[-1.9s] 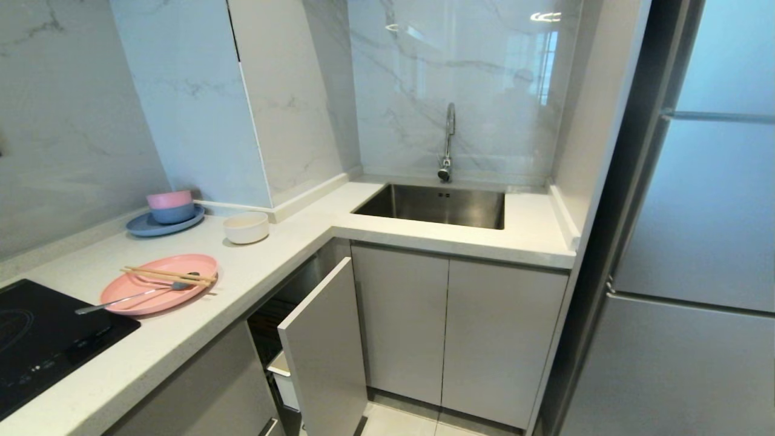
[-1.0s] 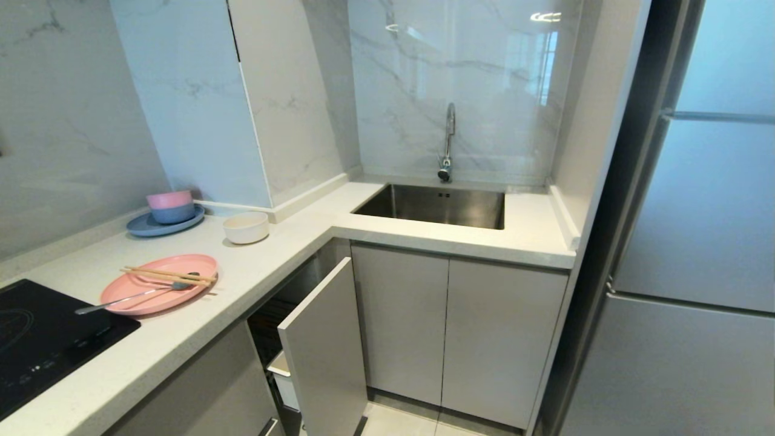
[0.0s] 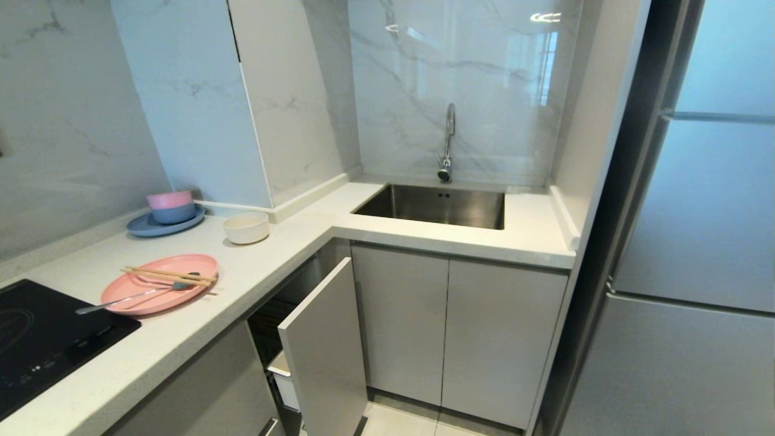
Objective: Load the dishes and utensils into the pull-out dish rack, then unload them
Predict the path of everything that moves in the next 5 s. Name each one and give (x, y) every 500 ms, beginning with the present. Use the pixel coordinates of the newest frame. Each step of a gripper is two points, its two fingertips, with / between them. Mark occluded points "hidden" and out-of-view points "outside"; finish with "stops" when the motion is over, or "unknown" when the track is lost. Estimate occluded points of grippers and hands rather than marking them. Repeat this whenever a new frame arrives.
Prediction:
pull-out dish rack drawer: (315, 352) (315, 352) (315, 352) (315, 352) (315, 352) (315, 352) (315, 352) (317, 353) (323, 355) (329, 358) (333, 359)
robot's left gripper: outside outside (195, 234)/(197, 234) (260, 268)/(262, 268) (276, 282)/(277, 282) (288, 295)/(289, 295) (291, 301)/(292, 301) (299, 305)/(300, 305) (311, 308)/(312, 308) (324, 313)/(325, 314) (337, 319)/(338, 320)

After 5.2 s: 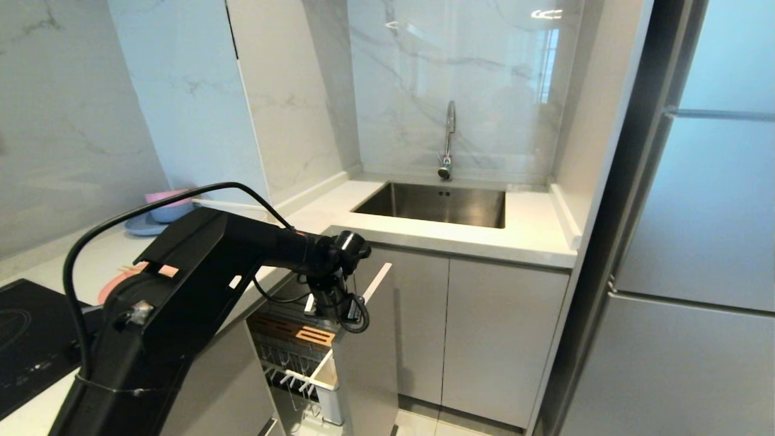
pull-out dish rack drawer: (334, 360) (340, 362) (347, 364) (354, 367) (359, 369) stops
robot's left gripper: (341, 321)/(342, 322) (354, 329)/(355, 329) (372, 336)/(373, 336) (391, 341)/(392, 341) (406, 341)/(406, 341) (416, 343)/(417, 343) (406, 334)/(408, 334) (386, 307)/(387, 307) (351, 245)/(352, 245) (256, 167)/(258, 167) (168, 103)/(169, 102)

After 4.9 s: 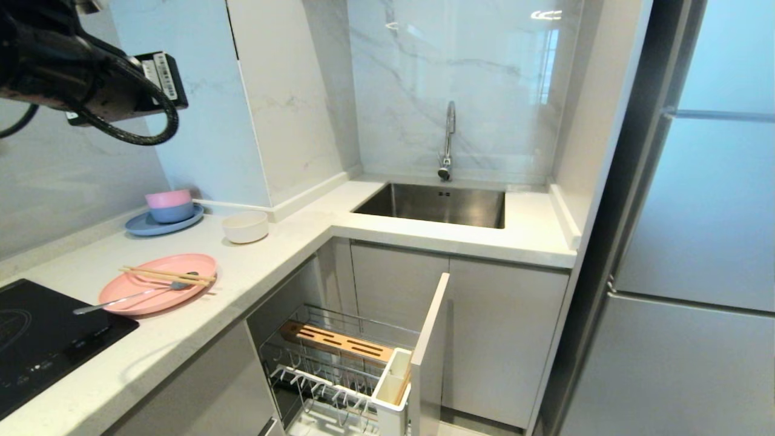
robot's left gripper: (173, 107)/(174, 107) (180, 129)/(182, 129) (209, 156)/(210, 156) (225, 190)/(226, 190) (230, 208)/(231, 208) (236, 218)/(237, 218) (228, 223)/(243, 226) (217, 212)/(232, 213) (179, 167)/(180, 167) (94, 149)/(96, 148) outside

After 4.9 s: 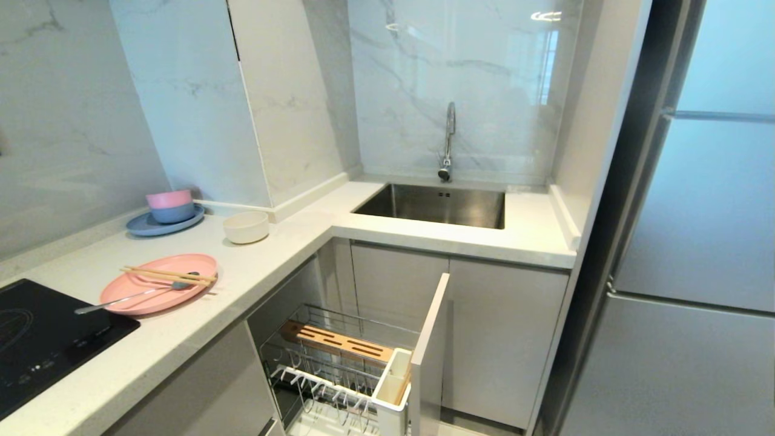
pull-out dish rack drawer: (361, 369) (361, 369) (361, 369) (361, 368) (360, 360) (357, 346) (354, 332) (350, 318) (346, 304) stops
white bowl: (246, 228) (246, 228) (246, 228) (243, 223) (230, 206) (210, 186) (182, 163) (149, 139) (116, 115) (112, 113) (110, 113)

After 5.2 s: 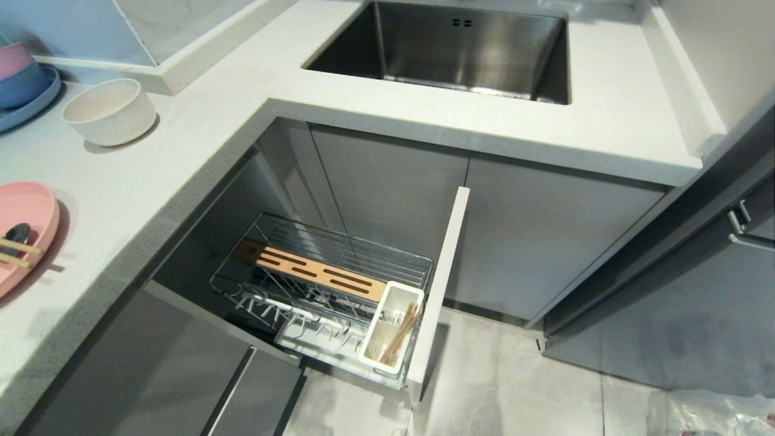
white bowl: (110, 113) (110, 113) (110, 113) (110, 113) (110, 113) (110, 113) (108, 113) (105, 114) (103, 115) (104, 117) (93, 111)
robot's left gripper: outside outside (6, 61)/(8, 60) (47, 75)/(48, 75) (90, 86)/(92, 85) (94, 101)/(133, 83) (94, 98)/(146, 72) (103, 108)/(158, 81) (106, 112)/(162, 84) (114, 112)/(157, 91) (135, 101)/(137, 100)

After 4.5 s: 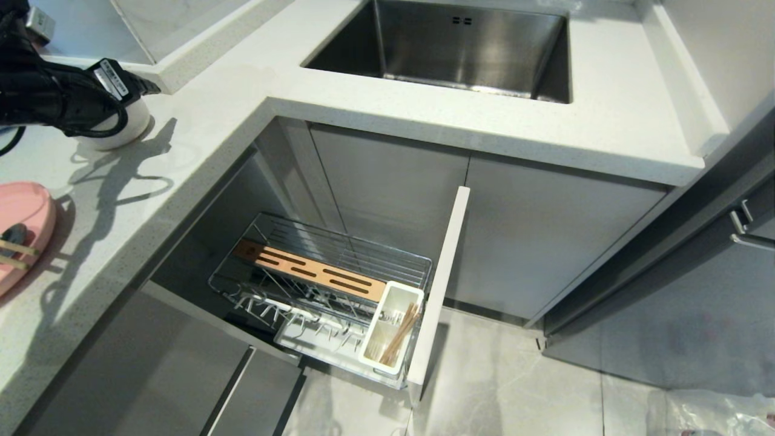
white bowl: (104, 117) (93, 111) (81, 104) (109, 82) (167, 80) (230, 125) (293, 170) (310, 190) (322, 207) (335, 222) (340, 226)
robot's left gripper: (115, 111)/(156, 91) (135, 101)/(137, 100) (119, 83)/(121, 82) (98, 26)/(100, 25) (168, 69)/(169, 68) (195, 220)/(197, 220) (299, 127)/(300, 125) (298, 144)/(298, 142) (311, 180)/(311, 179) (326, 193)/(326, 192) (330, 198)/(331, 197)

